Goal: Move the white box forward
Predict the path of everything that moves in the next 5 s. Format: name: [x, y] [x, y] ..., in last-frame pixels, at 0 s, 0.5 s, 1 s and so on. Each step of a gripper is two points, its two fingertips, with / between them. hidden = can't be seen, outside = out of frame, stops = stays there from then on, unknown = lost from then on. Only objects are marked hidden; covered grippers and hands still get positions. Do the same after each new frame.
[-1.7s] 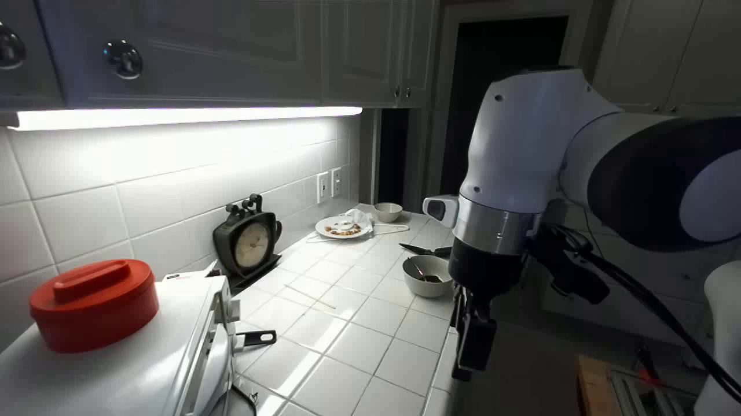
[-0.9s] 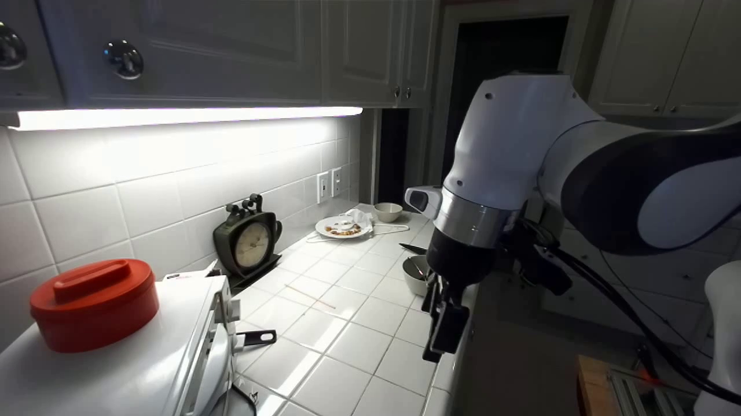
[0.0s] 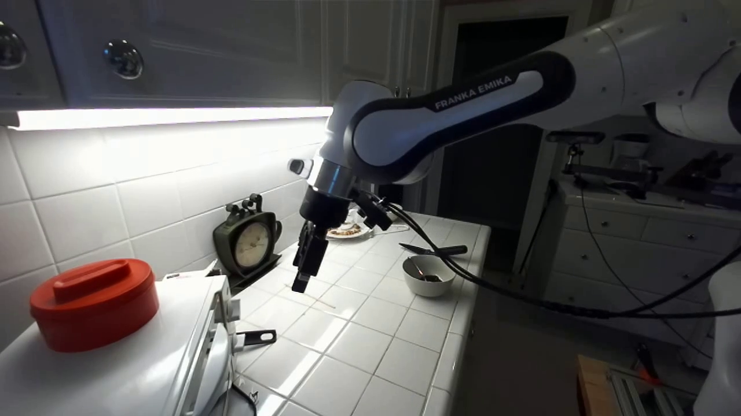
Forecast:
white and pink sugar box: [199, 310] [199, 310] [199, 310] [199, 310] [199, 310] [199, 310] [199, 309] [198, 309] [201, 304] [215, 290] [243, 273]
gripper: [299, 267]/[299, 290] [285, 265]/[283, 288] [276, 258]/[274, 281] [254, 266]/[252, 290] [235, 262]/[233, 287] [230, 262]/[226, 286] [225, 273]/[220, 297] [215, 287]/[212, 299] [212, 292]/[211, 295] [226, 271]/[226, 273] [251, 254]/[251, 255]

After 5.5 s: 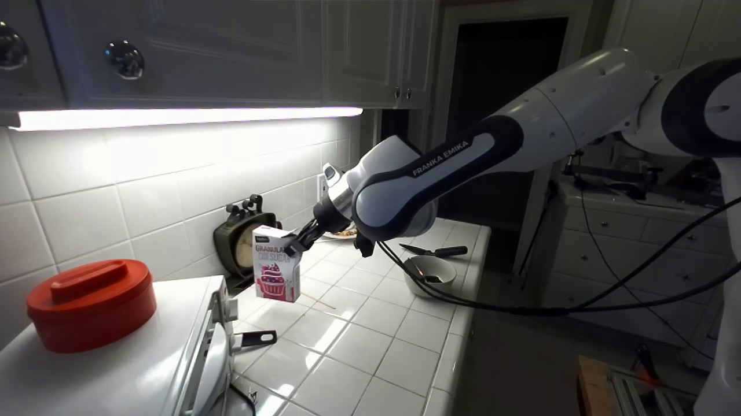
white and pink sugar box: [277, 265] [319, 278] [379, 299] [390, 304] [395, 308] stops
gripper: [288, 251]/[287, 252] [330, 266]/[330, 267] [395, 287]/[394, 288] [403, 293]/[402, 294] [410, 289]/[406, 295] [410, 276]/[398, 296] [412, 278]/[406, 307] [406, 231]/[407, 259] [401, 205]/[412, 231] [393, 224]/[415, 243] [391, 241]/[419, 257]

